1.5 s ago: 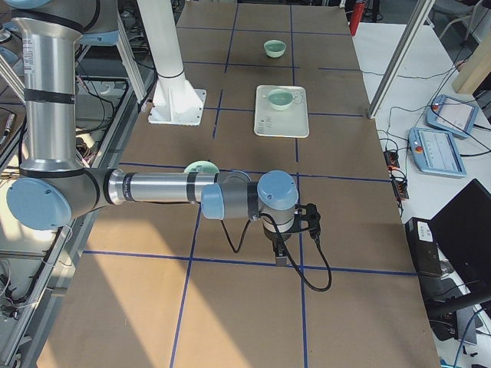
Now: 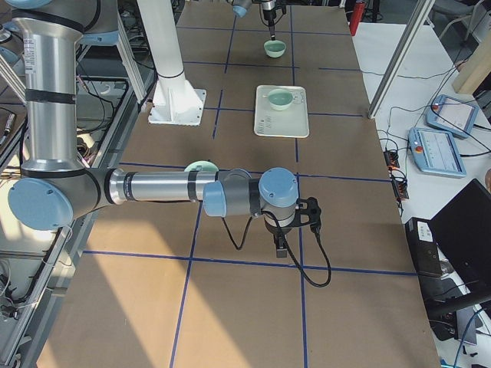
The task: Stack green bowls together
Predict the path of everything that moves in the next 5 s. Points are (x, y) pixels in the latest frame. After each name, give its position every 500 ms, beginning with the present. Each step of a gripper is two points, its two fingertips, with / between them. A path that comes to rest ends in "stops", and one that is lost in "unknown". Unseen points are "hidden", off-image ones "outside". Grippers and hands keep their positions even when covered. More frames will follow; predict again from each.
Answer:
green bowl: (275, 48) (275, 48) (275, 49) (274, 46) (277, 43) (284, 43) (289, 43) (293, 52) (289, 69) (286, 79) (282, 88)
green bowl: hidden hidden (281, 195) (281, 195) (281, 195) (281, 195) (281, 195) (279, 191) (285, 182) hidden hidden
robot's left gripper: (272, 34)/(273, 40) (272, 39)/(273, 45) (274, 44)/(274, 47) (272, 44)/(272, 44) (274, 39)/(274, 40) (280, 40)/(280, 40) (285, 40)/(285, 40) (287, 47)/(288, 47) (283, 64)/(284, 64) (278, 81)/(278, 82) (275, 86)/(276, 86)
robot's right gripper: (278, 223)/(281, 251) (280, 210)/(282, 236) (280, 194)/(280, 219) (278, 189)/(277, 212) (277, 191)/(275, 212) (278, 198)/(277, 218) (279, 201)/(279, 218) (277, 206)/(277, 208) (282, 197)/(282, 198) (289, 184)/(289, 185) (292, 176)/(291, 177)

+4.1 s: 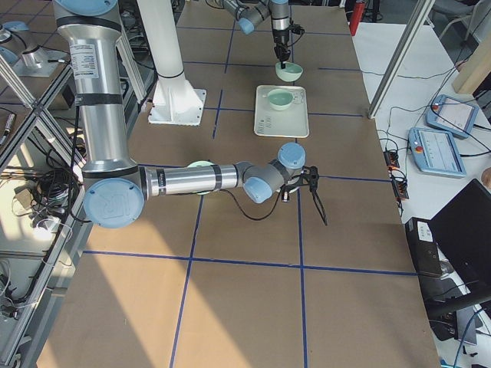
green bowl: (288, 72) (285, 81) (281, 89) (281, 92) (280, 95) stops
green bowl: (286, 180) hidden hidden hidden hidden hidden hidden hidden (287, 85) (285, 87) (283, 89)
robot's left gripper: (283, 66)/(283, 67) (277, 83)/(277, 83) (275, 86)/(276, 86) (275, 87)/(275, 87) (274, 86)/(277, 88) (277, 77)/(284, 83) (284, 61)/(290, 67) (290, 44)/(294, 51) (294, 31)/(296, 39) (296, 22)/(297, 30) (296, 22)/(297, 30)
robot's right gripper: (284, 194)/(283, 196) (290, 183)/(290, 184) (292, 175)/(292, 176) (293, 173)/(293, 174) (293, 172)/(293, 174) (295, 167)/(295, 168) (295, 140)/(295, 141) (292, 112)/(292, 113) (283, 97)/(283, 98) (277, 98)/(277, 99) (278, 99)/(277, 100)

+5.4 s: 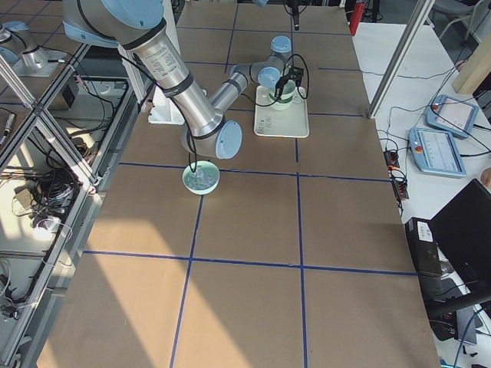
robot's left gripper: (295, 22)/(296, 30) (295, 22)/(296, 30) (295, 20)/(296, 28) (292, 12)/(292, 19) (287, 3)/(285, 10) outside/(280, 3) outside stops
robot's right gripper: (279, 99)/(279, 99) (280, 95)/(278, 102) (284, 91)/(281, 105) (289, 106)/(288, 120) (291, 145)/(295, 162) (287, 196)/(295, 218) (279, 230)/(287, 256) (280, 243)/(285, 271) (284, 247)/(286, 277) (284, 237)/(283, 266) (283, 237)/(283, 266)

